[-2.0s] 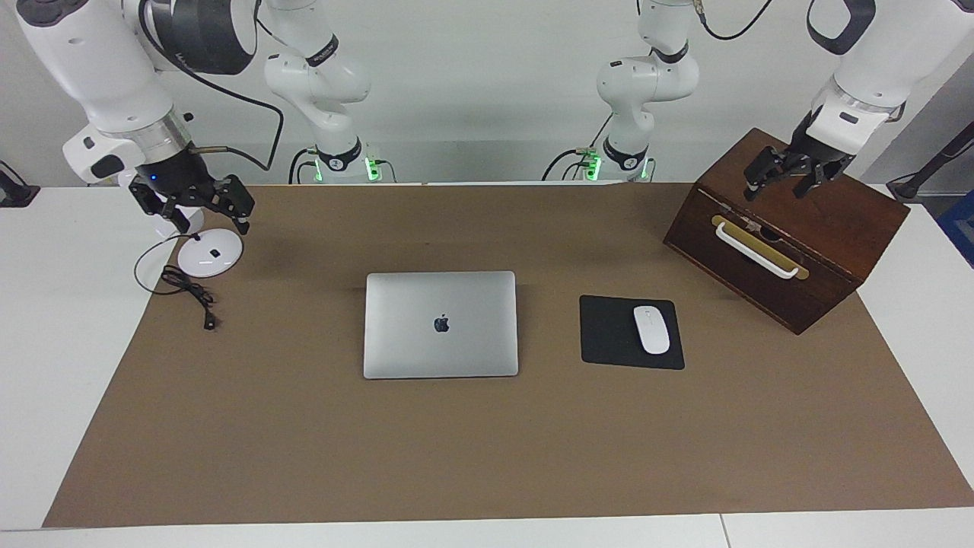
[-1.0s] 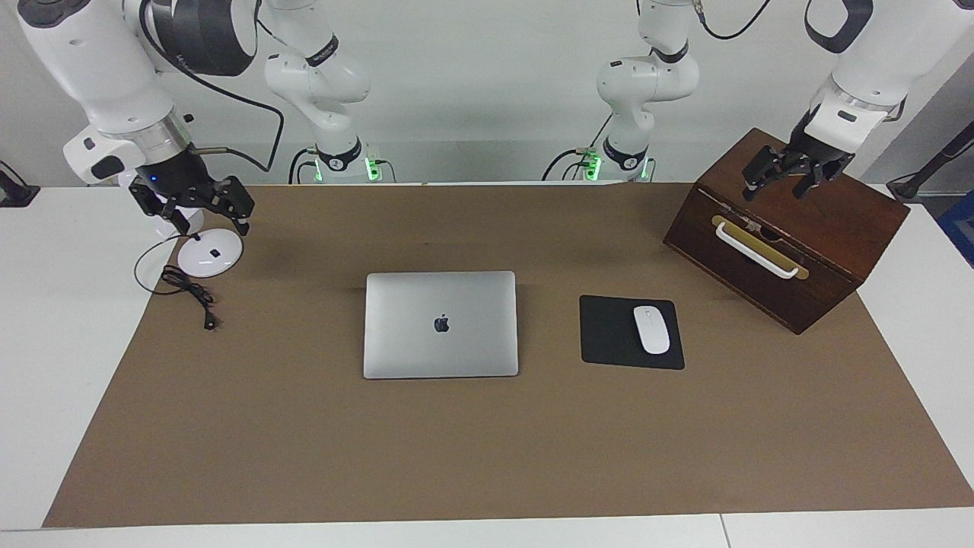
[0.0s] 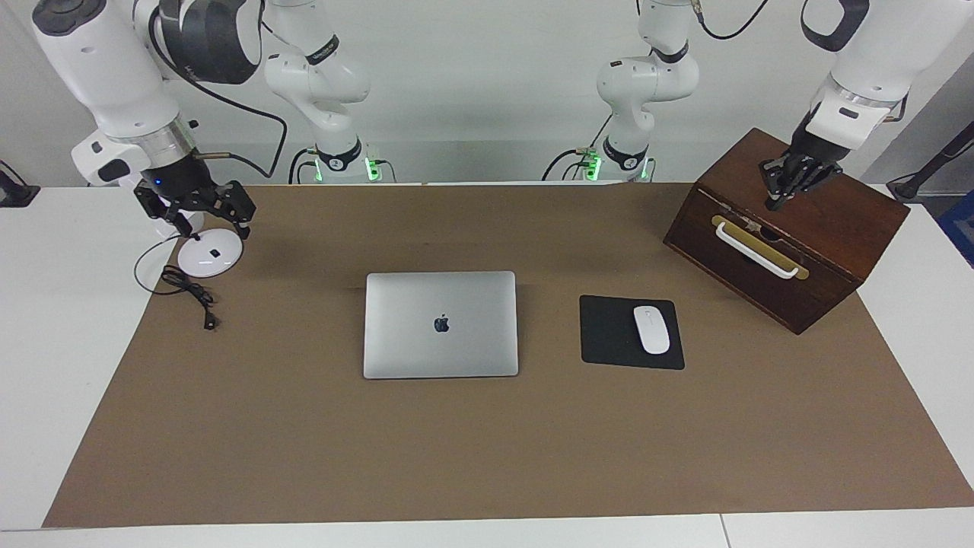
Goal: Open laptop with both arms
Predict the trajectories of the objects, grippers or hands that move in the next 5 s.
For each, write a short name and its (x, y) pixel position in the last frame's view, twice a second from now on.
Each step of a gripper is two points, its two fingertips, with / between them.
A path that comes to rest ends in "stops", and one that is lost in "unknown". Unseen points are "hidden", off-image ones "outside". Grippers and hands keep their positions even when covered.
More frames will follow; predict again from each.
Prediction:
robot's left gripper: (771, 206)/(774, 206) (771, 225)/(772, 225) (767, 249)/(767, 249) (703, 258)/(704, 258) (649, 251)/(650, 251) (604, 245)/(604, 245) (561, 250)/(562, 250) (541, 259)/(541, 259) (529, 261)/(529, 261) (522, 274)/(522, 274) (516, 286)/(516, 286)
robot's right gripper: (190, 233)/(243, 235) (190, 233)/(244, 235) (191, 239)/(245, 241) (225, 251)/(270, 250) (265, 252)/(299, 251) (312, 247)/(343, 243) (334, 235)/(361, 228) (353, 236)/(379, 229) (376, 238)/(401, 235) (387, 250)/(413, 250) (393, 262)/(419, 263)

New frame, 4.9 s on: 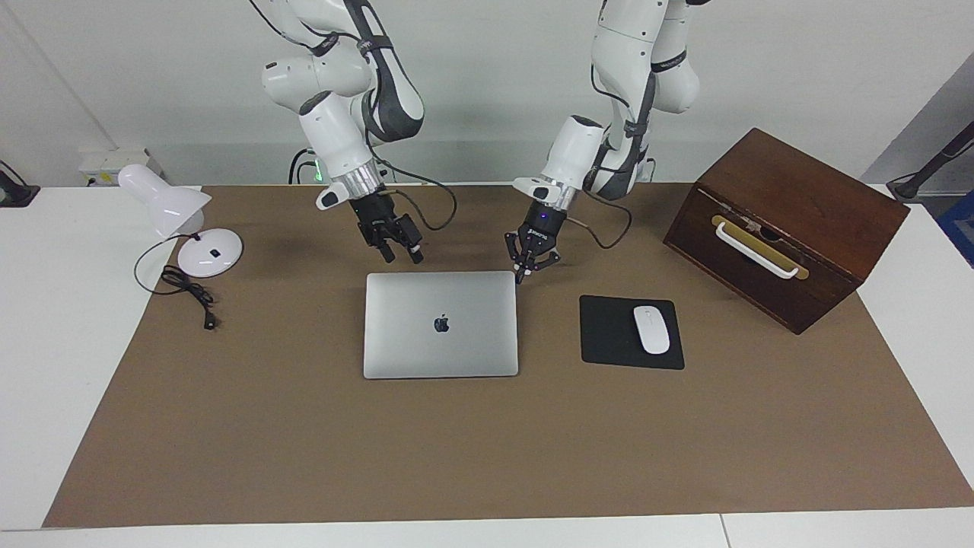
robot's left gripper: (517, 284)/(517, 284) (512, 294)/(512, 294) (510, 302)/(510, 302) stops
robot's right gripper: (392, 261)/(418, 262) (399, 264)/(425, 264) (402, 267)/(429, 268) (404, 269)/(430, 269) (407, 273)/(434, 273) (411, 276)/(437, 277) (415, 279)/(442, 279) (420, 285)/(447, 284) (425, 291)/(452, 289) (427, 295)/(454, 294) (431, 299)/(458, 296)

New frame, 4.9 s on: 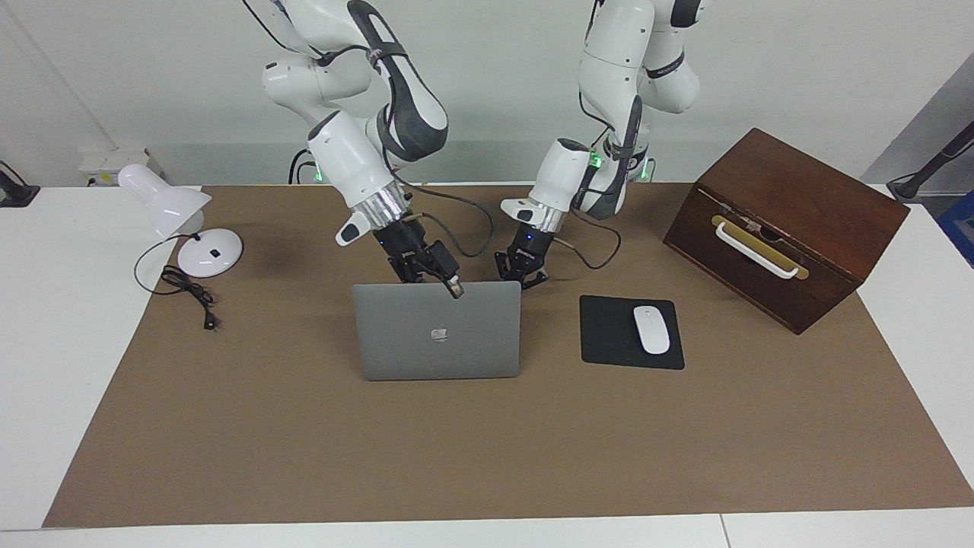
robot's left gripper: (506, 302)/(506, 302) (506, 302)/(506, 302) (506, 302)/(506, 302) (506, 302)/(506, 302) (506, 302)/(506, 302) (506, 302)/(506, 302) (506, 302)/(506, 302) (506, 302)/(506, 302) (505, 302)/(505, 302) (506, 297)/(506, 298) (515, 282)/(516, 282)
robot's right gripper: (430, 298)/(458, 296) (435, 303)/(463, 299) (430, 312)/(459, 307) (423, 321)/(453, 315) (421, 326)/(451, 321) (420, 334)/(450, 329) (427, 317)/(459, 314) (406, 202)/(443, 202) (255, 149)/(301, 143) (191, 165)/(244, 160) (193, 224)/(245, 221)

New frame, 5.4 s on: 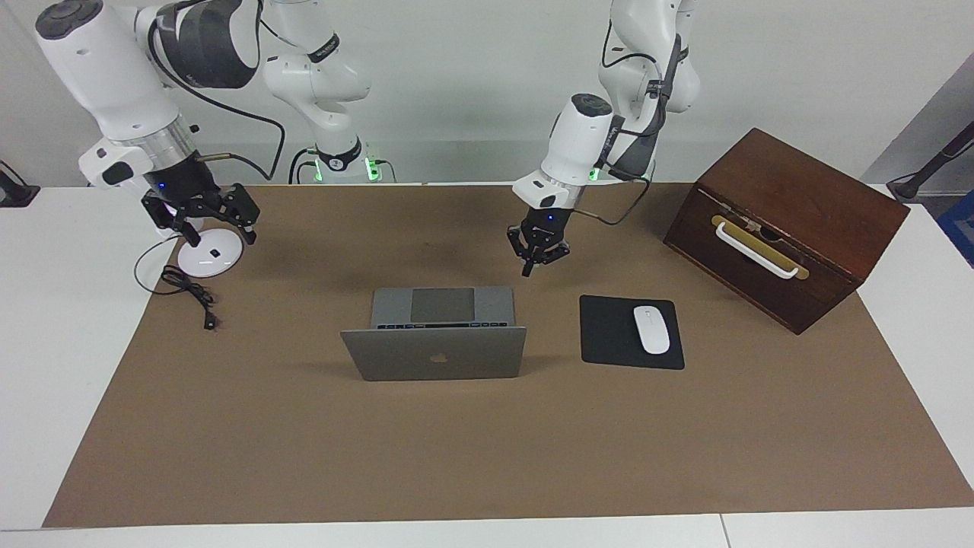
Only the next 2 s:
robot's left gripper: (525, 275)/(526, 275) (555, 263)/(555, 264) (603, 235)/(603, 235) (658, 225)/(659, 225) (681, 218)/(708, 221)
robot's right gripper: (199, 243)/(250, 241) (232, 251)/(284, 251) (210, 250)/(263, 250) (204, 241)/(258, 241) (204, 223)/(257, 223)

